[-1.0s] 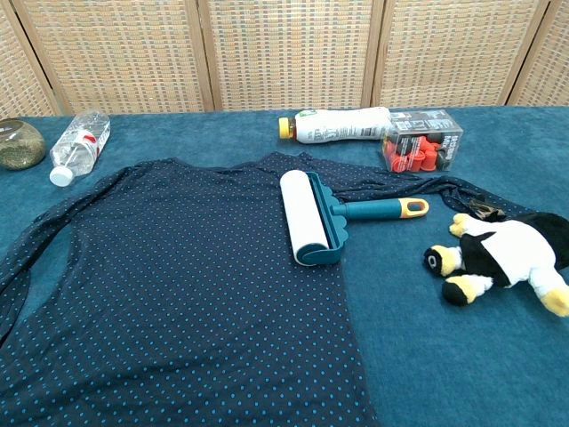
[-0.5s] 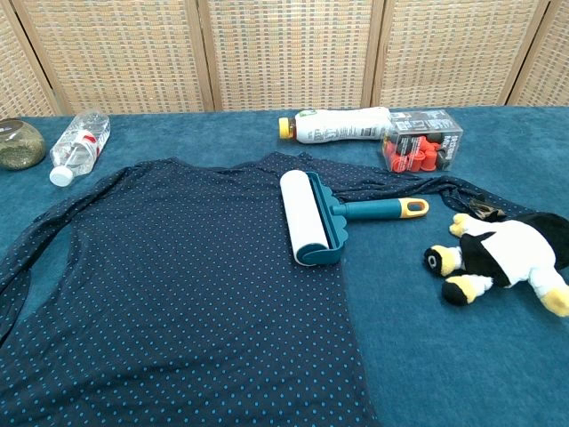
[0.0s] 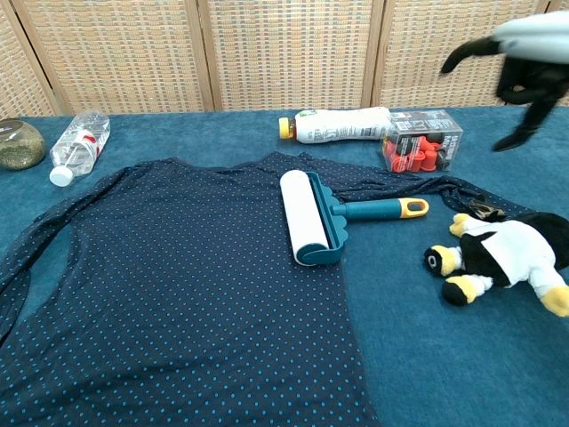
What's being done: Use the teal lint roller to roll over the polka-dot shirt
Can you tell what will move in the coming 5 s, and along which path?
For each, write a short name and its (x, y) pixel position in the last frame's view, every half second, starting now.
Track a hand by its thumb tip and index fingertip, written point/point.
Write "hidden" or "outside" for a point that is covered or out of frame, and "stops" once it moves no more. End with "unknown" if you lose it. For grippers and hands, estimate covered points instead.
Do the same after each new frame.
teal lint roller: (333, 216) (333, 216) (333, 216) (333, 216) (335, 215) (318, 217) (251, 206) (202, 246) (261, 233) (296, 217) (252, 236)
five-fingered robot hand: (494, 149)/(442, 72) (391, 199)/(367, 161) (375, 218)/(351, 192) (380, 222)/(357, 198) (382, 222)/(363, 197) (365, 206)/(349, 187) (308, 189)/(288, 168) (259, 224)/(241, 201) (311, 216)/(294, 194) (342, 204)/(325, 183) (299, 223)/(282, 203)

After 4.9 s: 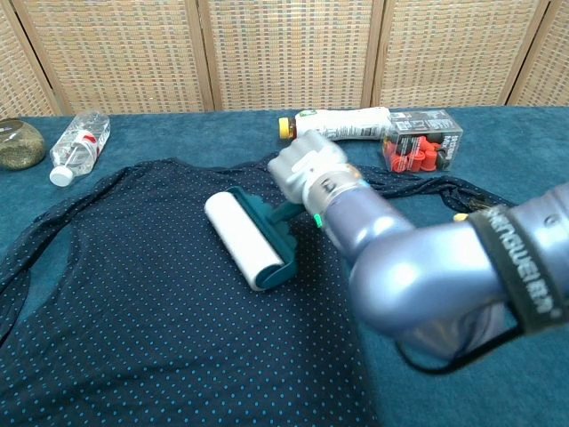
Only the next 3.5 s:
teal lint roller: (265, 230) (200, 261) (283, 220) (322, 206) (251, 242) (221, 262) (230, 261) (235, 261)
five-fingered robot hand: (312, 216)/(295, 197) (248, 248)/(229, 227) (320, 203)/(303, 185) (355, 192)/(337, 174) (282, 226)/(263, 208) (254, 246)/(235, 228) (338, 216)/(285, 158) (388, 198)/(316, 116)

